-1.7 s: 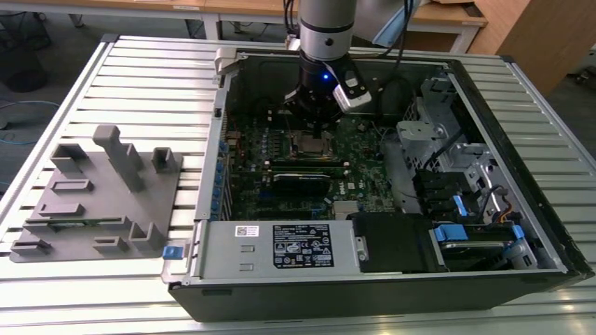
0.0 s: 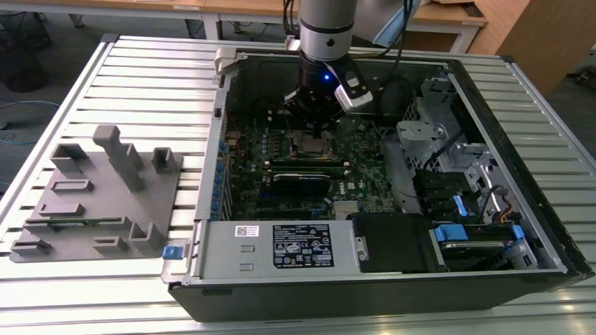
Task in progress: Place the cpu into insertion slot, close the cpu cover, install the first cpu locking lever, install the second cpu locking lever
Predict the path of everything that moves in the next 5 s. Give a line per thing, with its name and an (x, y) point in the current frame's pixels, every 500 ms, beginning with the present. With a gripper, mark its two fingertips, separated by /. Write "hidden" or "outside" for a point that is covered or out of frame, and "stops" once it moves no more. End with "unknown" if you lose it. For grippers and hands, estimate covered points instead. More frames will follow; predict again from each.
gripper: (316, 142)/(316, 142) (315, 142)/(314, 142) (314, 142)/(314, 142) (312, 143)/(311, 143) (308, 143)/(307, 143) (304, 144)/(303, 144) (302, 145)/(302, 145) (302, 145)/(301, 145) stops

